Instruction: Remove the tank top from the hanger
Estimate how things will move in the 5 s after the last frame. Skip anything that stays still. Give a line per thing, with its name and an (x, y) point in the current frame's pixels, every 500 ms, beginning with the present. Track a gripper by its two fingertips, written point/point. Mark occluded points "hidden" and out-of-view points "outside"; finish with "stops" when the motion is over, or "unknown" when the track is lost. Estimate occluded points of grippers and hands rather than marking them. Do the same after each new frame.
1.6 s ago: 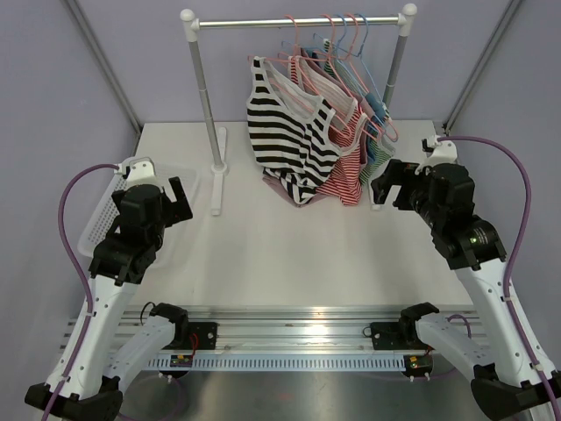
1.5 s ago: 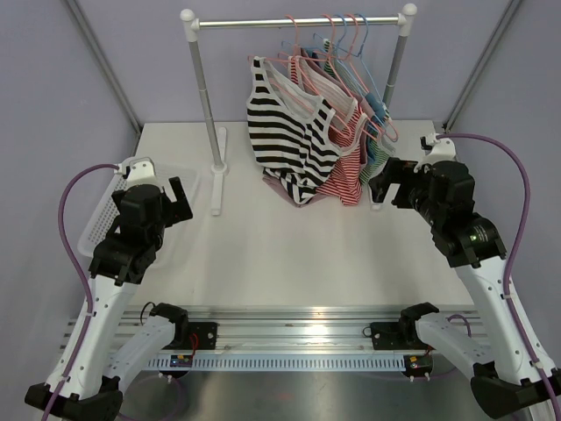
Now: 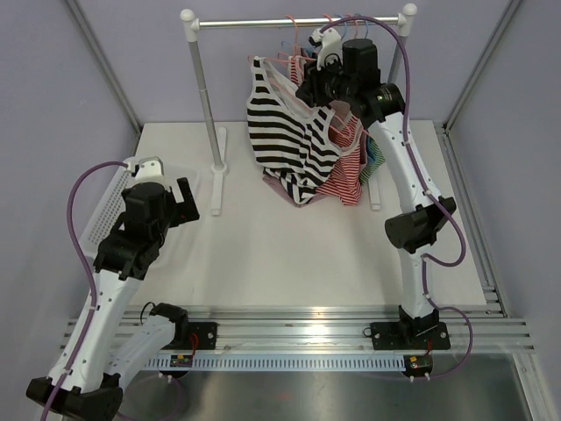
black and white striped tank top: (290, 138) (289, 134) (289, 130) (293, 131) (297, 159) (304, 188) (298, 199) (289, 200) (290, 219) (274, 238) (267, 243)
pink hanger: (300, 77) (300, 73) (300, 69) (307, 74) (315, 117) (327, 147) (330, 163) (321, 166) (301, 125) (306, 95) (313, 82)
robot's left gripper: (157, 208)/(191, 201) (161, 208)/(195, 202) (163, 208)/(197, 202) (165, 182)/(201, 176) (212, 130)/(249, 133) (246, 124)/(271, 130) (248, 129)/(248, 129) (214, 136)/(214, 136) (240, 172)/(240, 172) (215, 190)/(224, 191) (189, 190)/(225, 194)
robot's right gripper: (297, 94)/(304, 90) (295, 85)/(302, 82) (298, 80)/(298, 80) (305, 76)/(305, 76) (313, 117)/(313, 117) (332, 152)/(332, 152) (330, 162)/(330, 162) (332, 179)/(332, 179) (310, 130)/(310, 130) (315, 100)/(315, 100) (318, 85)/(318, 85)

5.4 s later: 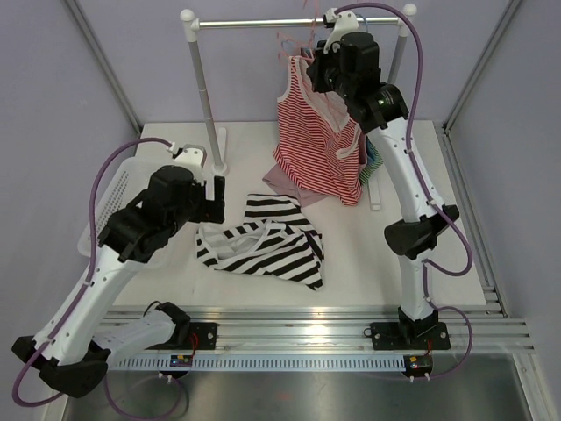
black and white striped tank top: (266, 244) (266, 244) (266, 244) (266, 245) (253, 212) (174, 190) (152, 205) (153, 214) stops
pink hanger: (311, 64) (310, 75) (309, 78) (308, 78) (308, 78) (309, 78) (310, 78) (310, 78) (311, 78) (310, 78) (302, 77)
pink hanger: (332, 78) (332, 78) (332, 78) (332, 78) (332, 78) (332, 78) (332, 78) (332, 78) (332, 78) (324, 80) (319, 77)
robot's left gripper: (188, 198)/(224, 203) (223, 204)/(257, 211) (260, 227)/(289, 236) (285, 252)/(286, 253) (260, 213)/(260, 213) (153, 155)/(154, 155) (128, 179)/(134, 175) (143, 178)/(175, 166) (168, 203)/(203, 199) (175, 206)/(209, 204) (176, 206)/(210, 204)
robot's right gripper: (310, 70)/(310, 70) (302, 86)/(314, 84) (333, 113)/(367, 102) (347, 163)/(377, 144) (346, 167)/(376, 148) (350, 160)/(381, 144) (346, 149)/(380, 139) (345, 105)/(382, 99) (338, 85)/(357, 79) (327, 92)/(332, 90) (323, 86)/(323, 86)

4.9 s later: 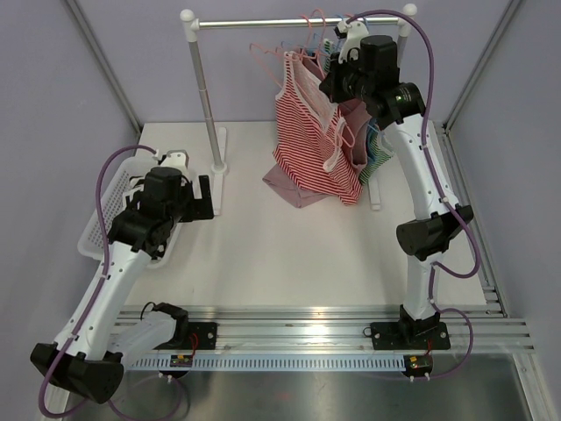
red and white striped tank top: (314, 136) (315, 125) (331, 126) (361, 172) (365, 189) (347, 197) (304, 196) (305, 223) (284, 242) (264, 254) (261, 258)
pink hanger: (318, 78) (328, 68) (357, 81) (394, 135) (391, 150) (370, 160) (327, 153) (307, 104) (317, 95) (320, 80) (303, 72)
robot's left gripper: (177, 206)/(210, 204) (176, 200)/(210, 199) (195, 158)/(232, 160) (274, 117)/(311, 135) (324, 111)/(351, 131) (316, 115)/(316, 115) (213, 116)/(213, 116) (236, 164)/(236, 164) (234, 197)/(237, 197) (201, 192)/(234, 197) (185, 193)/(221, 197)
robot's right gripper: (323, 86)/(323, 86) (331, 73)/(332, 72) (361, 82)/(361, 82) (404, 138)/(404, 138) (401, 163)/(401, 163) (384, 164)/(385, 164) (341, 171)/(341, 170) (328, 135)/(328, 135) (332, 100)/(332, 100) (332, 99)/(332, 99) (306, 79)/(307, 79)

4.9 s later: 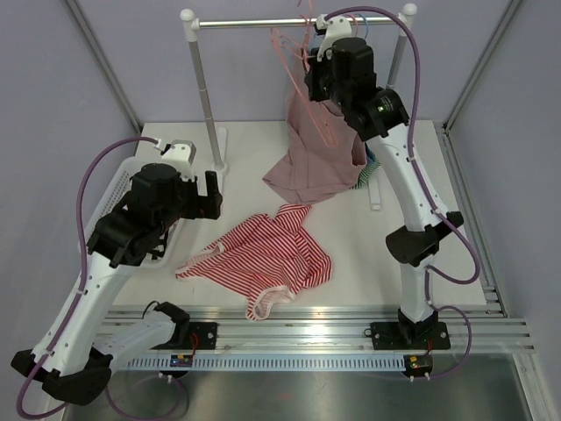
red and white striped tank top: (261, 258) (261, 258) (261, 258) (262, 256) (250, 240) (173, 203) (147, 209) (148, 216) stops
pink hanger: (305, 70) (298, 76) (296, 76) (297, 78) stops
robot's left gripper: (186, 193)/(221, 197) (198, 199)/(233, 204) (251, 232)/(281, 241) (281, 256)/(283, 256) (246, 208)/(246, 208) (143, 155)/(143, 155) (126, 188)/(126, 188) (155, 205)/(162, 201) (125, 179)/(156, 162) (151, 190)/(185, 181) (154, 189)/(189, 181)
robot's right gripper: (308, 79)/(308, 79) (299, 85)/(304, 84) (304, 119)/(337, 109) (322, 159)/(352, 144) (330, 166)/(360, 150) (332, 166)/(363, 150) (323, 160)/(354, 145) (331, 132)/(366, 121) (344, 86)/(369, 80) (341, 89)/(352, 85) (334, 92)/(336, 91)

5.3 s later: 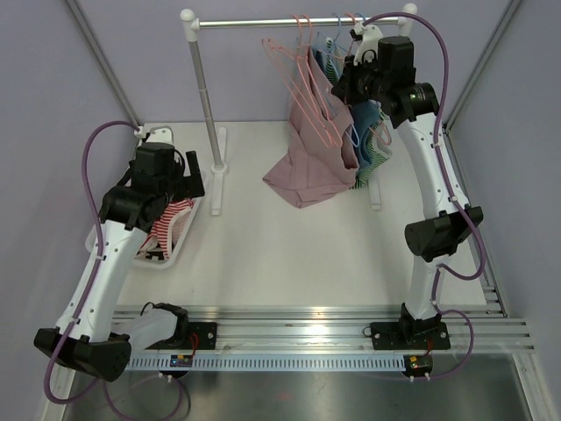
mauve tank top: (314, 141) (316, 134) (339, 149) (366, 184) (377, 212) (372, 212) (344, 204) (313, 204) (308, 214) (305, 233) (292, 250)
blue hanger: (331, 81) (338, 72) (361, 82) (390, 132) (395, 164) (386, 161) (360, 161) (329, 146) (319, 102) (320, 77) (316, 88)
robot's left gripper: (161, 189)/(197, 183) (172, 177)/(209, 174) (210, 145)/(249, 150) (279, 108)/(314, 124) (333, 114)/(351, 127) (333, 121)/(333, 121) (278, 116)/(278, 116) (218, 115)/(218, 115) (260, 187)/(260, 187) (251, 213)/(251, 213) (229, 216)/(229, 216)
robot's right gripper: (333, 91)/(334, 91) (340, 79)/(340, 78) (365, 93)/(365, 93) (395, 146)/(396, 146) (396, 173)/(397, 172) (389, 168)/(390, 167) (365, 175)/(366, 174) (350, 175)/(350, 175) (328, 125)/(328, 124) (334, 116)/(334, 115) (323, 122)/(324, 122)

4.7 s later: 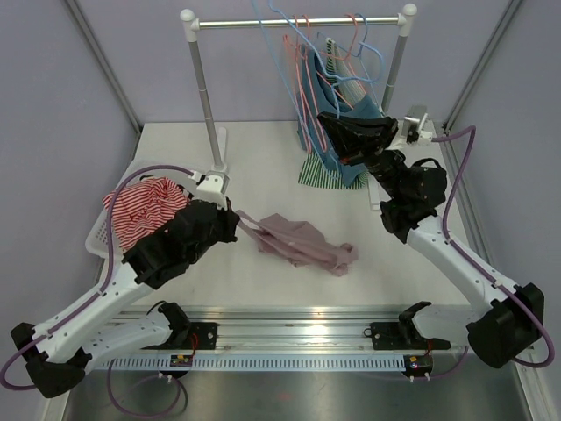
mauve tank top: (300, 243) (287, 253) (280, 259) (280, 259) (280, 259) (280, 259) (283, 263) (269, 238) (205, 165) (154, 182) (148, 188)
pink hanger: (296, 82) (296, 82) (297, 82) (302, 82) (308, 81) (308, 76) (308, 80) (308, 82) (302, 82) (308, 82) (309, 82)
blue hanger: (319, 77) (314, 94) (305, 90) (299, 77) (298, 81) (299, 77) (302, 80) (302, 82) (296, 82) (302, 82) (303, 82)
robot's left gripper: (238, 216)/(238, 216) (223, 210)/(235, 211) (196, 207)/(232, 211) (192, 211)/(228, 216) (215, 211)/(250, 217) (259, 226)/(288, 235) (273, 247)/(294, 255) (272, 232)/(272, 233) (181, 148)/(182, 148) (138, 166)/(138, 165) (161, 198)/(162, 198)
robot's right gripper: (322, 113)/(323, 113) (322, 133)/(323, 132) (303, 86)/(304, 86) (295, 83)/(296, 82) (292, 92)/(309, 90) (306, 101)/(341, 95) (356, 142)/(391, 131) (362, 158)/(396, 145) (358, 161)/(391, 148) (361, 157)/(395, 144) (349, 137)/(386, 131)

